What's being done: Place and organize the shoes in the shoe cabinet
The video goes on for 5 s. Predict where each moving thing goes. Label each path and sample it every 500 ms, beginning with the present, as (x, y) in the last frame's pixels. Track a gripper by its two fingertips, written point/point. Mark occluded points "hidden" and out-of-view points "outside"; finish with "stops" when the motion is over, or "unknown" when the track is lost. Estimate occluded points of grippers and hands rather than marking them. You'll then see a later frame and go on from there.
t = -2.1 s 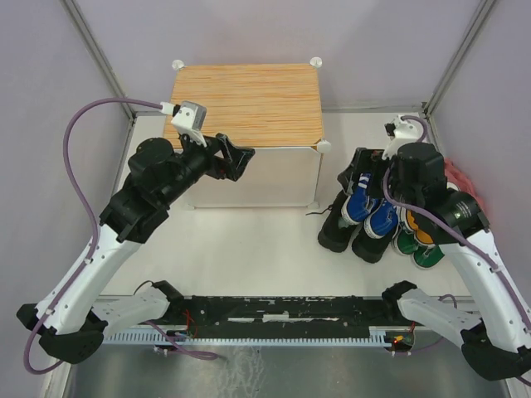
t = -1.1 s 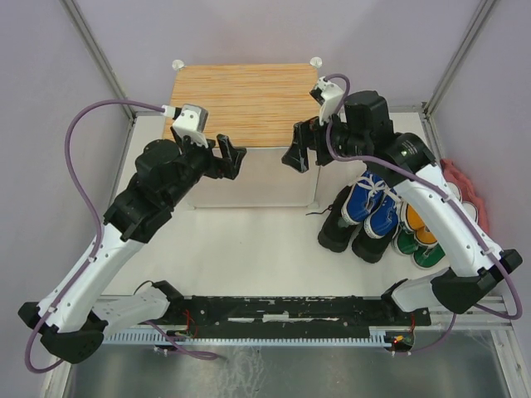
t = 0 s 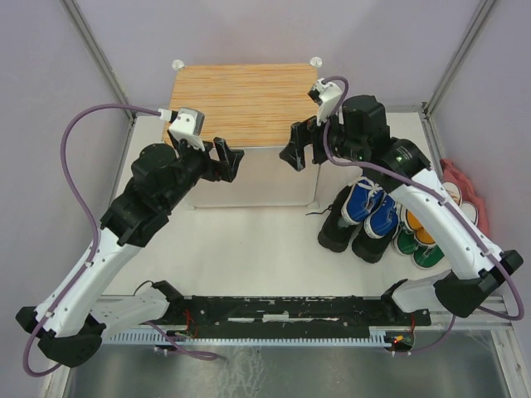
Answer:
white cabinet door: (247, 177) (247, 179) (246, 188) (246, 189) (246, 190) (243, 199) (222, 224) (180, 247) (177, 249) stops
robot's left gripper: (213, 143)/(243, 150) (213, 144)/(242, 151) (213, 145)/(242, 152) (212, 150)/(241, 158) (209, 158)/(238, 166) (207, 160)/(236, 168) (204, 152)/(234, 159) (203, 161)/(233, 169) (196, 173)/(225, 182) (197, 180)/(225, 191) (206, 180)/(233, 192)
robot's right gripper: (280, 154)/(306, 139) (281, 160)/(307, 145) (285, 199)/(302, 179) (266, 244)/(281, 217) (271, 187)/(299, 163) (278, 200)/(304, 177) (267, 294)/(267, 260) (268, 256)/(288, 228) (324, 205)/(358, 198) (377, 202)/(412, 208) (405, 202)/(430, 218)

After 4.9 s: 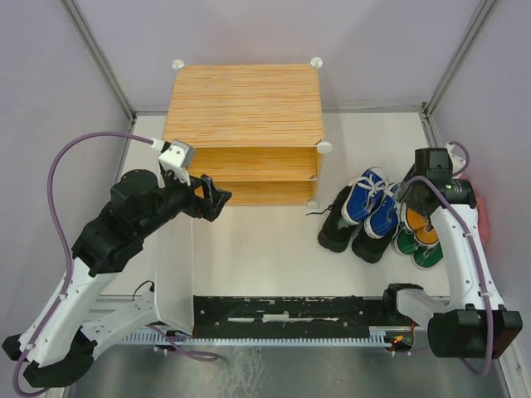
orange sneaker: (417, 201) (417, 201) (416, 201) (412, 202) (389, 181) (370, 164) (324, 114) (261, 202) (269, 246) (269, 255) (269, 259)
orange sneaker: (438, 214) (438, 216) (436, 216) (432, 217) (414, 199) (396, 181) (354, 122) (293, 188) (291, 230) (293, 242) (295, 249)
robot's left gripper: (205, 180)/(232, 192) (218, 182)/(243, 195) (218, 185)/(243, 198) (213, 181)/(240, 192) (210, 175)/(238, 185) (205, 168)/(234, 178) (198, 160)/(228, 170) (182, 160)/(215, 167) (179, 160)/(212, 167) (183, 165)/(215, 171) (185, 168)/(217, 175)
robot's right gripper: (402, 200)/(429, 215) (413, 213)/(432, 230) (412, 215)/(418, 221) (420, 215)/(420, 215) (402, 192)/(402, 192) (398, 167)/(398, 167) (349, 115)/(349, 115) (283, 199)/(283, 199) (286, 239)/(286, 239) (285, 254)/(292, 250) (275, 257)/(292, 249)

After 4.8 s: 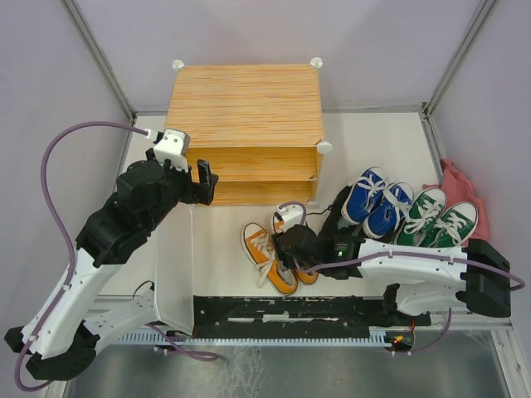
orange sneaker: (269, 259) (271, 259) (273, 259) (276, 257) (260, 239) (258, 231) (256, 196) (258, 169) (262, 164) stops
orange sneaker: (295, 249) (295, 248) (296, 248) (298, 245) (283, 224) (281, 216) (287, 186) (291, 164) (293, 160) stops
robot's left gripper: (185, 168)/(217, 175) (182, 170)/(214, 177) (183, 172)/(215, 179) (183, 175)/(214, 183) (179, 177)/(211, 184) (180, 177)/(211, 185) (179, 178)/(210, 185) stops
robot's right gripper: (275, 256)/(292, 247) (280, 273)/(300, 263) (287, 274)/(300, 269) (301, 271)/(302, 271) (286, 251)/(287, 251) (286, 243)/(287, 243) (285, 208)/(286, 208) (281, 185)/(281, 185) (280, 178)/(286, 178) (269, 165)/(290, 165) (280, 176)/(301, 174)

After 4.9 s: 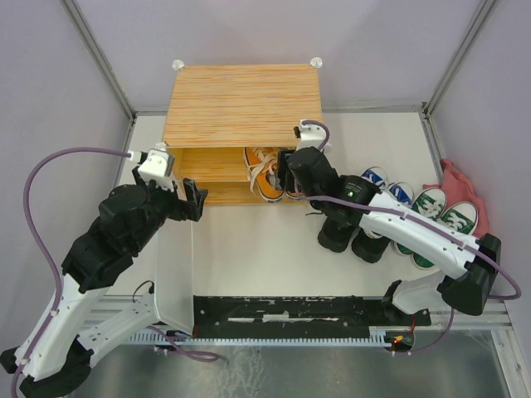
orange sneaker: (263, 163) (263, 163) (263, 163) (263, 163) (263, 163) (264, 163) (264, 163) (264, 163) (265, 162) (269, 156) (273, 147)
orange sneaker: (293, 160) (293, 160) (295, 158) (297, 150) (298, 146) stops
robot's right gripper: (275, 171)/(297, 170) (286, 187)/(304, 184) (298, 181)/(298, 181) (300, 164)/(300, 164) (297, 161)/(297, 161) (296, 160)/(309, 158) (288, 167)/(308, 163) (272, 189)/(290, 180) (271, 192)/(279, 188) (283, 180)/(284, 180) (278, 171)/(278, 171)

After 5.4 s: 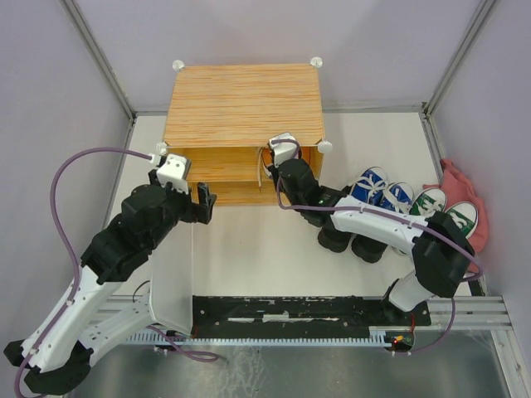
blue sneaker: (363, 196) (363, 196) (363, 196) (363, 196) (363, 196) (363, 195) (361, 195) (361, 198) (357, 207) (340, 227) (309, 246)
blue sneaker: (388, 211) (388, 211) (388, 211) (388, 211) (388, 211) (388, 211) (386, 211) (385, 211) (383, 214) (371, 222) (335, 235)
robot's right gripper: (277, 165)/(277, 165) (271, 163)/(286, 158) (289, 171)/(306, 167) (352, 208)/(385, 212) (368, 213)/(398, 224) (366, 210)/(389, 221) (363, 205)/(386, 218) (366, 206)/(383, 217) (377, 211)/(377, 211) (358, 231)/(358, 231) (314, 254)/(314, 254)

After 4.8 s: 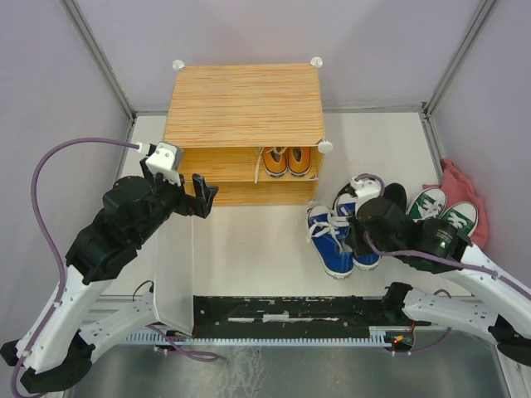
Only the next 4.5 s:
blue sneaker: (329, 242) (284, 250) (255, 258) (253, 259) (253, 259) (253, 259) (238, 251) (224, 229) (209, 191) (205, 170)
blue sneaker: (358, 231) (308, 239) (279, 248) (280, 251) (280, 251) (280, 251) (261, 237) (244, 211) (235, 175) (233, 159)
robot's left gripper: (185, 175)/(218, 185) (183, 175)/(216, 185) (180, 177)/(213, 187) (182, 181)/(215, 190) (182, 182)/(215, 191) (182, 184)/(215, 193) (179, 181)/(212, 191) (173, 173)/(207, 184) stops
robot's right gripper: (345, 240)/(345, 240) (286, 259)/(286, 259) (261, 255)/(278, 243) (265, 270)/(282, 257) (269, 276)/(284, 268) (270, 272)/(282, 267) (277, 267)/(277, 267) (257, 231)/(257, 231) (236, 196)/(236, 196) (229, 178)/(229, 178)

